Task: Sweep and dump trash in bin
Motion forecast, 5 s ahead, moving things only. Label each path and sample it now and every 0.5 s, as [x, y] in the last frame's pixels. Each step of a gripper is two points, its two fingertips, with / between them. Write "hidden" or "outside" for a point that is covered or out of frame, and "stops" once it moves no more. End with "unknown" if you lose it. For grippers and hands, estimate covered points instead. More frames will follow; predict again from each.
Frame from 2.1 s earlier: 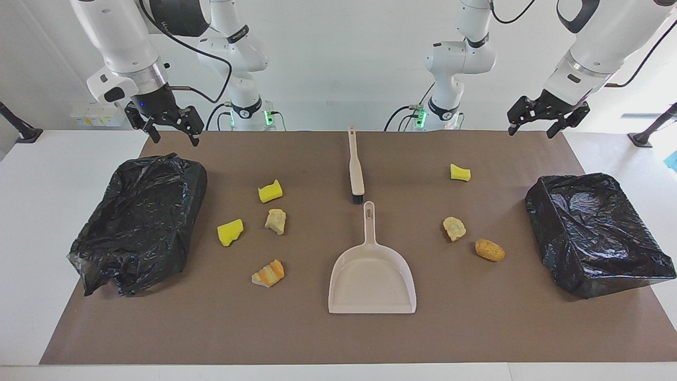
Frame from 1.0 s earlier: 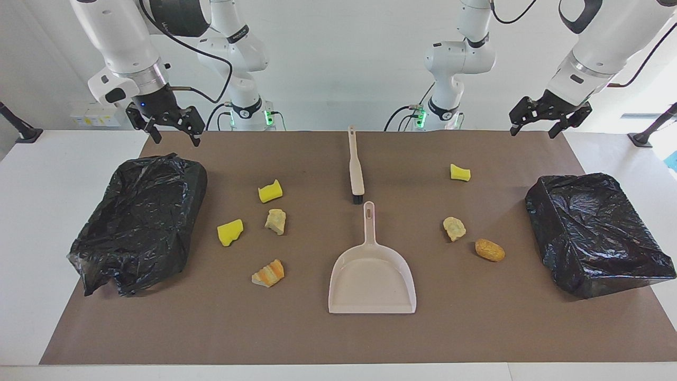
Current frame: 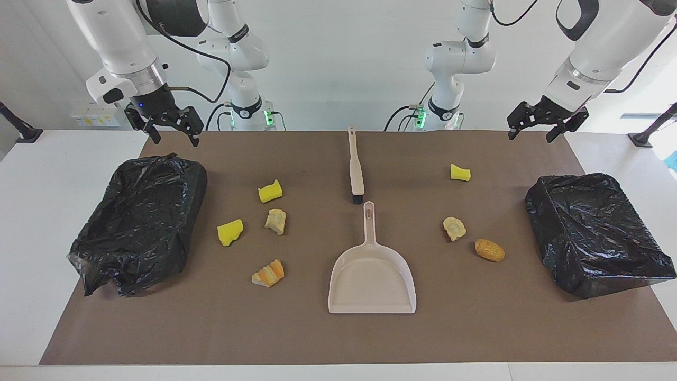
beige hand brush: [355, 169] [355, 169] [355, 169] [355, 169] [355, 169] [355, 169] hidden hidden [416, 162] [445, 178] [489, 206]
robot's left gripper: [512, 138]/[547, 139] [488, 157]/[521, 160] [432, 171]/[462, 178] [384, 161]/[413, 167] [349, 152]/[374, 157] [339, 143]/[362, 147] [347, 147]/[354, 148] [354, 143]/[361, 144] [392, 130]/[400, 130] [433, 145]/[440, 145] [474, 173]/[482, 173]
robot's right gripper: [160, 141]/[195, 144] [159, 140]/[195, 143] [162, 142]/[198, 144] [195, 170]/[232, 172] [257, 219]/[292, 222] [316, 220]/[349, 224] [351, 228]/[382, 230] [354, 226]/[385, 226] [358, 227]/[376, 227] [359, 228]/[370, 229] [338, 231]/[349, 227]

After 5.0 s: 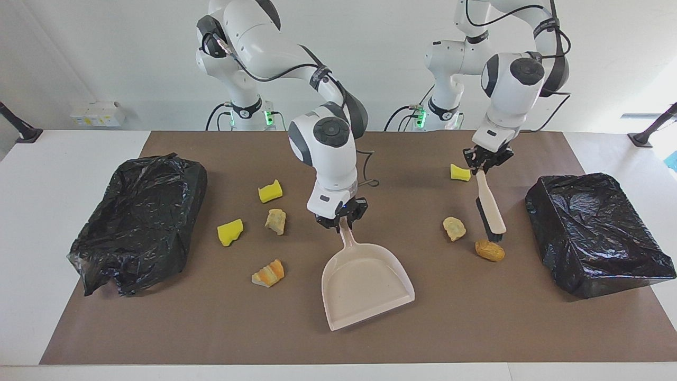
beige dustpan: [364, 280] [364, 245] [375, 216] [372, 215] stops
beige hand brush: [488, 205] [519, 229] [507, 239] [466, 230] [424, 211] [419, 198] [436, 186] [462, 168] [467, 153] [454, 165] [431, 185]
brown potato: [489, 250] [489, 250] [487, 250] [445, 243] [401, 231] [376, 216] [365, 210] [362, 209] stops
bread piece with golden crust: [454, 228] [454, 228] [454, 228] [440, 225] [409, 212] [391, 205] [384, 202] [380, 201] [373, 199] stops
yellow and green sponge piece: [460, 173] [460, 173] [460, 173] [460, 173] [460, 173] [460, 173] [460, 173] [460, 173] [460, 173] [453, 179] [426, 199]
robot's left gripper: [472, 172]/[481, 172] [501, 198]/[510, 197] [499, 207]/[507, 207] [467, 203]/[475, 204] [420, 184]/[428, 186] [396, 169]/[404, 170] [415, 168]/[421, 164] [440, 149]/[445, 143] [439, 135]/[444, 129] [429, 145]/[434, 141] [413, 168]/[419, 166]
robot's right gripper: [339, 231]/[350, 228] [319, 211]/[327, 204] [331, 197]/[335, 189] [330, 200]/[333, 192] [330, 200]/[333, 192] [330, 200]/[333, 192] [330, 200]/[333, 192] [327, 203]/[329, 195] [322, 209]/[322, 201] stops

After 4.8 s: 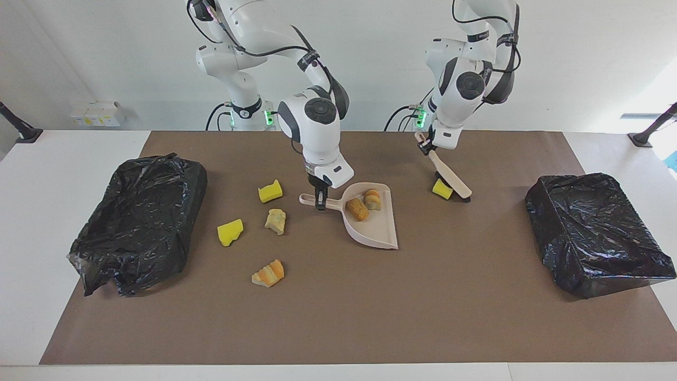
beige hand brush: [447, 175] [413, 197] [388, 193] [393, 195] [415, 198] [378, 184] [362, 175] [370, 171] [379, 171] [386, 171] [391, 167]
yellow and green sponge piece: [442, 188] [407, 210] [381, 215] [384, 216] [396, 211] [375, 212] [365, 211] stops
robot's left gripper: [424, 154]/[430, 151] [395, 177]/[401, 175] [368, 171]/[374, 170] [392, 177]/[399, 175] [391, 176]/[398, 174] [353, 165]/[360, 163] [343, 153]/[350, 152] [351, 147]/[358, 145] [365, 149]/[373, 147] [373, 146]/[380, 144] [376, 143]/[383, 141]

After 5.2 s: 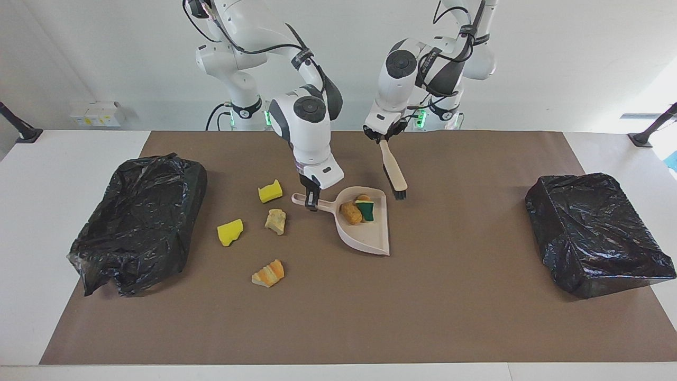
beige dustpan: [360, 218] [328, 211] [219, 198] [154, 187] [112, 184] [111, 186] [139, 194] [202, 211] [256, 222] [334, 248] [364, 260]
beige hand brush: [391, 166] [385, 162] [361, 157] stops
brown potato: [351, 213] [321, 203] [213, 188] [153, 179] [132, 184] [156, 201] [152, 200] stops
bread piece with golden crust: [363, 202] [338, 194] [243, 180] [182, 175] [156, 179] [177, 189] [173, 190] hidden [172, 193] stops
yellow and green sponge piece: [365, 210] [335, 202] [230, 189] [168, 183] [149, 187] [177, 201] [176, 201] hidden [176, 201] stops
robot's left gripper: [375, 143]/[383, 142] [363, 137]/[370, 137] [345, 136]/[352, 135] [348, 135]/[355, 135] [349, 140]/[369, 135] [381, 161]/[407, 156] [439, 173]/[467, 171] [484, 155]/[517, 157] [490, 154]/[523, 156] [495, 151]/[529, 153] [503, 139]/[539, 141]
robot's right gripper: [304, 207]/[306, 199] [243, 184]/[249, 175] [144, 167]/[153, 158] [67, 150]/[76, 141] [47, 153]/[56, 144] [49, 154]/[57, 145] [74, 150]/[85, 142] [182, 163]/[194, 158] [285, 183]/[296, 181] [348, 204]/[358, 202] [353, 210]/[363, 209]

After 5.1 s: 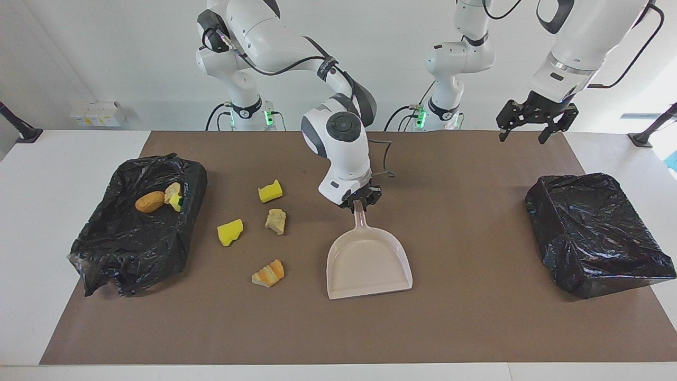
beige dustpan: [367, 261] [368, 261] [368, 261] [368, 261] [368, 261] [368, 261] [368, 261] [369, 261] [383, 267] [409, 278] [405, 256]
beige hand brush: [361, 156] [361, 156] [361, 156] [361, 156] [361, 156] [361, 156] [361, 156] [357, 153] [342, 156] [320, 166] [263, 190]
robot's left gripper: [503, 139]/[540, 141] [502, 147]/[538, 149] [463, 180]/[498, 186] [409, 205]/[441, 211] [364, 218]/[395, 219] [341, 219]/[366, 217] [347, 216]/[365, 214] [351, 214]/[360, 213] [373, 221]/[383, 221] [421, 226]/[432, 229] [440, 220]/[446, 228]
robot's right gripper: [353, 211]/[364, 210] [345, 213]/[371, 209] [298, 193]/[331, 191] [305, 158]/[337, 154] [337, 125]/[364, 121] [343, 127]/[367, 124] [344, 127]/[362, 125] [348, 127]/[355, 126] [337, 121]/[344, 120] [300, 143]/[308, 143] [248, 163]/[256, 164]

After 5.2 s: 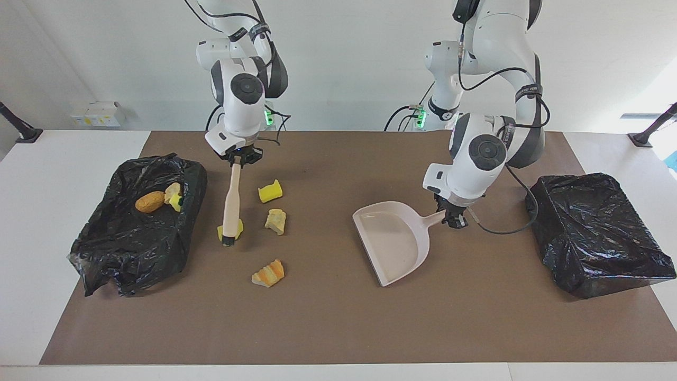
beige dustpan: [397, 239] [393, 221] [388, 212] [387, 211] [387, 211] [382, 210] [382, 210] [382, 209] [380, 208] [371, 203] [367, 201]
beige hand brush: [232, 203] [217, 210] [256, 209] [287, 206] [275, 201] [252, 186] [281, 192] [306, 198] [306, 199] [287, 218] [295, 224]
yellow sponge piece: [230, 232] [230, 232] [268, 225] [302, 224] [306, 233] [308, 240] [312, 241] [316, 241] stops
yellow sponge piece: [270, 192] [270, 192] [270, 192] [270, 192] [270, 192] [270, 192] [293, 192] [314, 193] [316, 194] [308, 198] [308, 198]
pale bread piece: [275, 221] [275, 221] [291, 220] [310, 217] [315, 220] stops
robot's left gripper: [440, 214]/[445, 223] [436, 197]/[439, 205] [433, 194]/[436, 202] [430, 192]/[433, 199] [429, 191]/[433, 199] [425, 189]/[429, 196] [424, 189]/[428, 196] [424, 188]/[428, 196] [418, 186]/[421, 193] [410, 183]/[414, 189] [403, 180]/[407, 187]
robot's right gripper: [234, 165]/[242, 166] [217, 172]/[226, 174] [255, 172]/[262, 172] [296, 169]/[304, 168] [260, 155]/[268, 156] [257, 149]/[264, 151] [291, 157]/[298, 157] [313, 157]/[321, 157] [281, 154]/[289, 155] [271, 182]/[279, 181] [297, 182]/[305, 180]

